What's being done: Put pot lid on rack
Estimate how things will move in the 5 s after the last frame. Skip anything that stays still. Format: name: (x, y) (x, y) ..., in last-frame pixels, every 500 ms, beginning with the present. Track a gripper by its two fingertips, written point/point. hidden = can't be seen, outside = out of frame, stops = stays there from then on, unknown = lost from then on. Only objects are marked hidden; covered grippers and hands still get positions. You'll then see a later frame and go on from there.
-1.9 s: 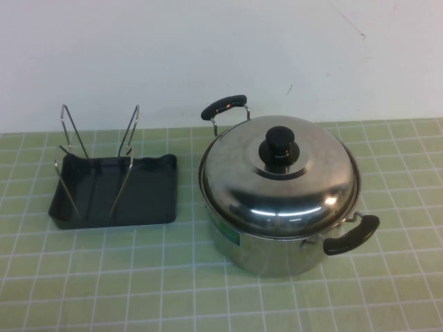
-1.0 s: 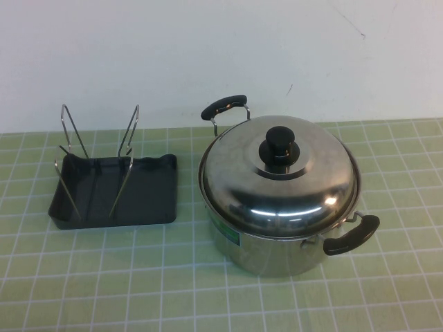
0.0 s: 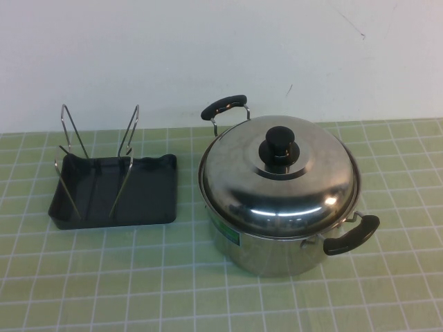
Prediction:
steel pot lid with black knob: (279, 173) (279, 173) (279, 173) (279, 173) (279, 173) (279, 173) (280, 174) (285, 170) (235, 191) (185, 213) (150, 199)
robot's left gripper: outside outside outside outside outside outside outside outside outside (43, 280)/outside (48, 282)/outside
robot's right gripper: outside outside outside outside (393, 104)/(393, 104) (303, 90)/(311, 85) (263, 127)/(300, 98) (268, 137)/(284, 124) (265, 100)/(283, 84) (170, 142)/(184, 112) (121, 164)/(138, 129)

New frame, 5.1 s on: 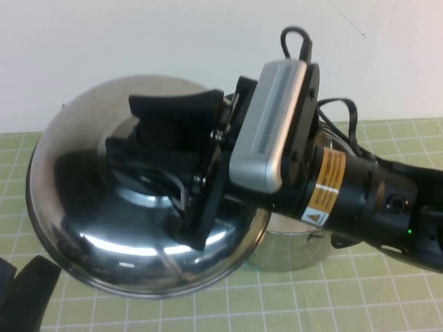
steel pot lid with black knob: (147, 186) (112, 246) (78, 266) (100, 203) (123, 141) (105, 141) (84, 152) (98, 137) (105, 134) (102, 142) (99, 137)
robot's left gripper: (50, 283)/outside (54, 285)/(6, 281) (37, 289)/(31, 289) (18, 263)/(14, 265) (63, 168)/(75, 170) (102, 152)/(103, 151) (74, 102)/(75, 102) (97, 77)/(98, 77) (119, 88)/(120, 88) (110, 101)/(136, 83) (95, 88)/(125, 74)
robot's right gripper: (118, 145)/(137, 111) (88, 181)/(103, 149) (78, 216)/(91, 186) (58, 207)/(79, 150) (142, 133)/(159, 76) (155, 102)/(158, 93) (195, 100)/(197, 92) (220, 143)/(220, 143) (219, 151)/(219, 151) (219, 154)/(219, 154) (220, 160)/(220, 160)

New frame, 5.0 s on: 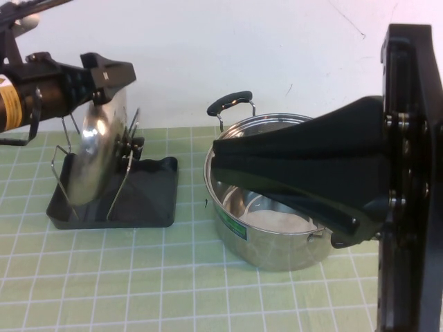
steel pot lid with black knob: (99, 137) (95, 144) stops
robot's left gripper: (95, 88)/(125, 74) (67, 78)/(101, 67) outside outside outside outside outside outside outside outside outside
robot's right gripper: (220, 160)/(220, 160) (224, 150)/(224, 150) (295, 17)/(295, 17) outside outside outside outside stops

